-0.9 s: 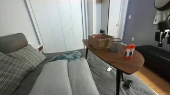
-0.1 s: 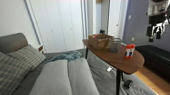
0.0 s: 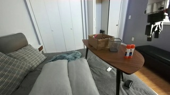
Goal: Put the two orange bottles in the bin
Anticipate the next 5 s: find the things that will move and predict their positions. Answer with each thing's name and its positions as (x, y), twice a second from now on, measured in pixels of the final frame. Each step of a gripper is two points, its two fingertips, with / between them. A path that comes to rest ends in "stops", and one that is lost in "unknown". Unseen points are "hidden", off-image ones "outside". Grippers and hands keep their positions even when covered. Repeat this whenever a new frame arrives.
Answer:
orange and white glue stick: (127, 51) (127, 51) (127, 51) (127, 51) (127, 51) (127, 51) (127, 51) (127, 51) (127, 45) (126, 36) (120, 26)
orange and white glue stick: (131, 51) (131, 51) (131, 51) (131, 51) (131, 51) (131, 51) (131, 51) (131, 51) (131, 44) (130, 36) (123, 26)
gripper: (157, 38)/(150, 41) (149, 36)/(142, 38) (144, 36)/(137, 38) (140, 41)/(130, 42) (136, 44)/(126, 45) (135, 45)/(124, 46) (135, 46)/(125, 46) (134, 47)/(126, 48) (133, 47)/(126, 48) (132, 32)/(126, 33) (125, 22)/(119, 23)

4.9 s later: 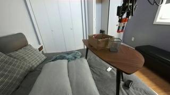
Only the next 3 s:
orange and white glue stick: (120, 25) (115, 33) (115, 37) (116, 39) (115, 42) (114, 44) (113, 45)
orange and white glue stick: (124, 25) (118, 32) (118, 36) (118, 39) (117, 41) (116, 43) (117, 45)
gripper: (126, 21)/(120, 22) (119, 29)/(114, 30) (119, 33)/(114, 35) (119, 35)/(114, 36) (119, 38)/(114, 39) (118, 40)/(113, 41) (119, 36)/(111, 37)

